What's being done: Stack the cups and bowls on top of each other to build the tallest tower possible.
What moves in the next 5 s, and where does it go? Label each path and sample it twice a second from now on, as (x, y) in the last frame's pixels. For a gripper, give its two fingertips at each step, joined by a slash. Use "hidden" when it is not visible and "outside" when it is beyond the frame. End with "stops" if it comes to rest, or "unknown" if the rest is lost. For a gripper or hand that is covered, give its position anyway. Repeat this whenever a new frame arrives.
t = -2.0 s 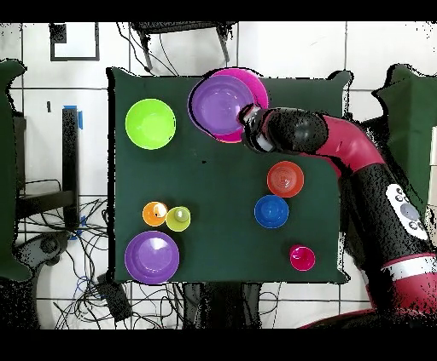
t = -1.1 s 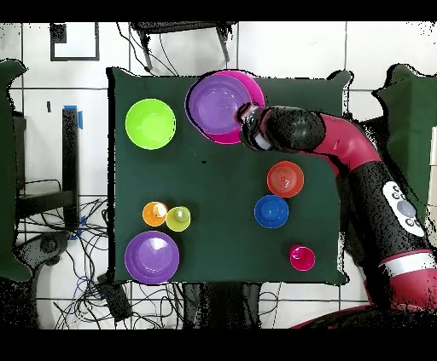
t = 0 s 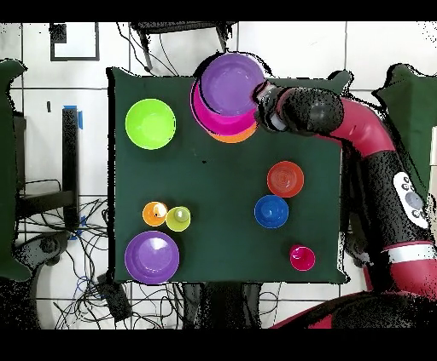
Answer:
purple bowl: (233, 84) (230, 97) stops
gripper: (258, 97)/(258, 98) (255, 93)/(265, 102) (251, 94)/(262, 103) (239, 95)/(251, 103) (230, 85)/(242, 93) (224, 85)/(236, 92) (228, 87)/(241, 95) (232, 87)/(244, 95) (234, 90)/(245, 97) (233, 97)/(244, 105) (231, 105)/(243, 112)

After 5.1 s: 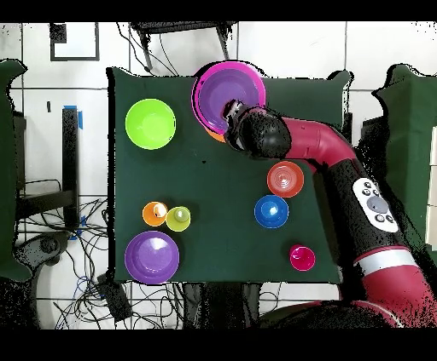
gripper: (231, 105)/(243, 112) (230, 106)/(242, 113) (231, 108)/(243, 116) (230, 116)/(241, 123) (227, 116)/(238, 123) (231, 110)/(242, 118) (242, 95)/(252, 104) (264, 105)/(274, 115) (305, 131)/(314, 142) (308, 160)/(317, 170) (292, 169)/(301, 177)

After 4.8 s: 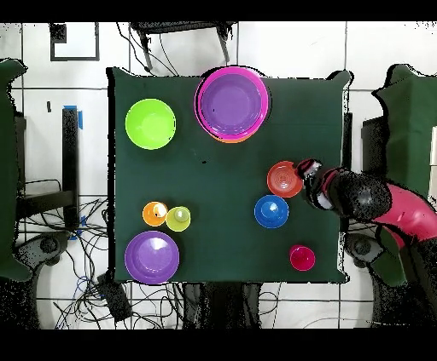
gripper: (298, 166)/(307, 175) (287, 167)/(297, 175) (286, 167)/(296, 175) (286, 168)/(296, 175) (278, 169)/(288, 176) (274, 172)/(284, 178) (279, 170)/(289, 176) (293, 167)/(304, 174) (298, 165)/(309, 171) (299, 168)/(308, 175) (296, 170)/(305, 177)

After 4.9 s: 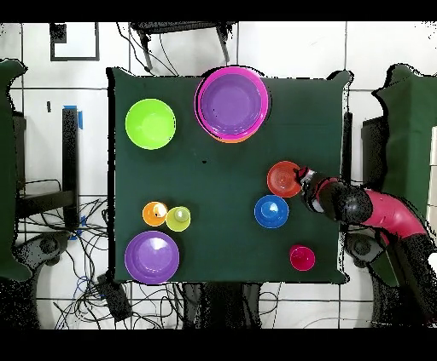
small red bowl: (285, 179) (285, 179) (284, 179) (283, 176) (286, 168) (290, 161) (281, 150) (254, 124) (230, 93) (232, 77) (241, 83)
gripper: (296, 170)/(305, 177) (296, 170)/(304, 177) (293, 170)/(302, 177) (298, 175)/(298, 175) (301, 173)/(301, 173) (310, 165)/(310, 165) (300, 152)/(300, 152) (269, 123)/(269, 123) (247, 89)/(247, 89) (255, 81)/(255, 81) (265, 91)/(265, 91)

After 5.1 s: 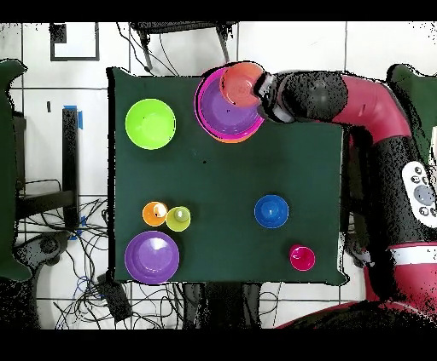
small red bowl: (243, 84) (243, 94) (241, 98) (238, 102) (233, 106) stops
gripper: (265, 91)/(265, 91) (264, 101)/(264, 101) (261, 105)/(261, 105) (257, 108)/(257, 108) (251, 112)/(251, 112) (243, 108)/(254, 115) (244, 106)/(256, 113) (250, 93)/(263, 101) (220, 96)/(235, 103) (175, 107)/(190, 115) (181, 112)/(194, 121)

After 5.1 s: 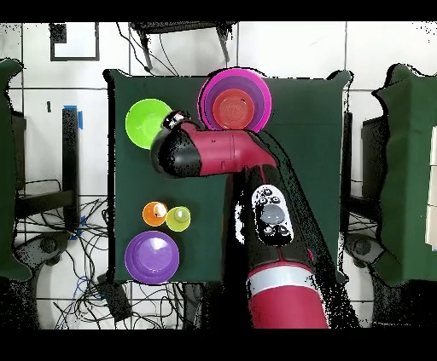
gripper: (186, 116)/(198, 125) (201, 134)/(211, 143) (194, 144)/(204, 154) (192, 146)/(202, 156) (181, 153)/(191, 162) (161, 158)/(172, 167) (157, 162)/(167, 171) (160, 153)/(170, 162) (162, 140)/(172, 150) (164, 128)/(174, 138) (165, 126)/(174, 136)

